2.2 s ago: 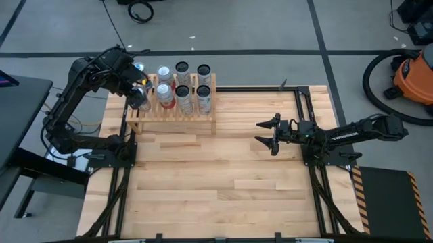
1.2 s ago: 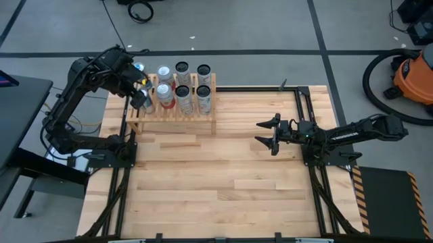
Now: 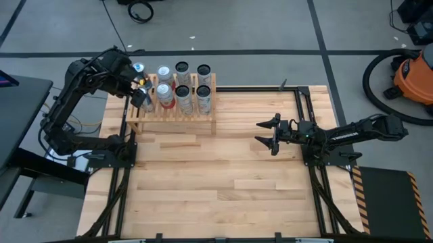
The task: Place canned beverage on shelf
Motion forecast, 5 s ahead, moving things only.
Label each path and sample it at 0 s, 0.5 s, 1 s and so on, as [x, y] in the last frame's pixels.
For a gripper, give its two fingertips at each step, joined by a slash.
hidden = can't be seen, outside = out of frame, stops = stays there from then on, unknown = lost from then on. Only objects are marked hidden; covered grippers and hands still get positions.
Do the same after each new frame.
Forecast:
robot's left gripper: [133, 91]/[144, 98] [130, 90]/[142, 97] [133, 96]/[144, 103] [133, 94]/[145, 101] [131, 94]/[142, 101] [128, 92]/[141, 99] [124, 91]/[137, 98] [131, 95]/[143, 101] [132, 92]/[145, 98] [129, 89]/[142, 95] [125, 90]/[139, 96]

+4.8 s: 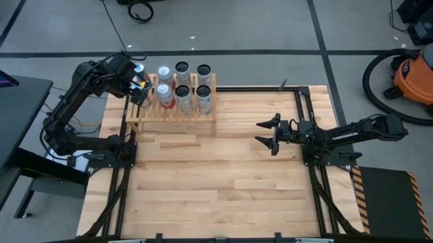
robot's left gripper: [125, 90]/[139, 96] [130, 92]/[143, 98] [133, 89]/[146, 93] [129, 89]/[143, 92] [127, 91]/[141, 95] [129, 90]/[143, 95] [132, 83]/[146, 87] [133, 83]/[146, 89] [130, 82]/[144, 86] [130, 84]/[144, 88] [134, 84]/[147, 89]

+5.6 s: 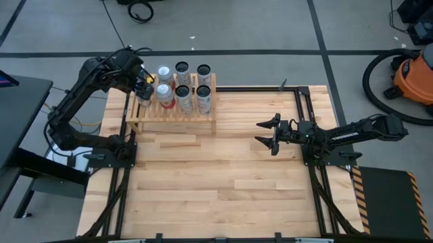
robot's left gripper: [133, 86]/[143, 91] [130, 88]/[140, 94] [134, 89]/[142, 98] [133, 89]/[140, 98] [131, 87]/[137, 97] [134, 86]/[139, 97] [136, 85]/[140, 96] [136, 84]/[139, 96] [132, 82]/[136, 93] [133, 83]/[138, 94] [133, 89]/[138, 99]

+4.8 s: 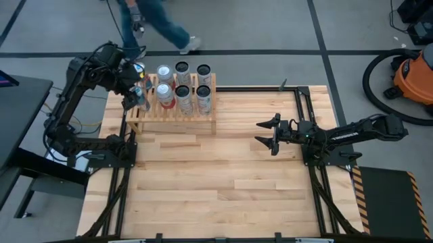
robot's left gripper: [135, 89]/[139, 99] [132, 88]/[137, 98] [133, 88]/[138, 98] [134, 87]/[138, 97] [133, 88]/[138, 98] [134, 87]/[139, 97] [135, 87]/[139, 97] [132, 85]/[138, 98] [126, 82]/[134, 95] [119, 80]/[129, 92] [118, 90]/[124, 105]

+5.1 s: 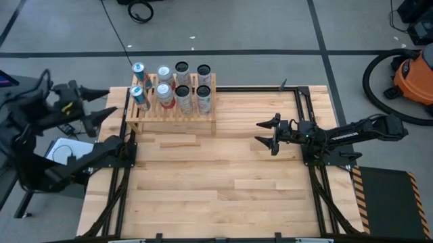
slim blue and silver can: [140, 99] [140, 99] [140, 99] [141, 99] [142, 93] [143, 88] stops
robot's left gripper: [113, 91]/[120, 106] [116, 96]/[123, 110] [137, 95]/[142, 108] [141, 90]/[147, 101] [147, 94]/[154, 103] [147, 96]/[156, 104] [148, 97]/[157, 105] stops
robot's right gripper: [254, 137]/[256, 124] [254, 137]/[256, 124] [260, 132]/[261, 119] [275, 125]/[274, 111] [286, 121]/[284, 107] [297, 119]/[295, 105] [305, 117]/[302, 103] [311, 117]/[307, 102] stops

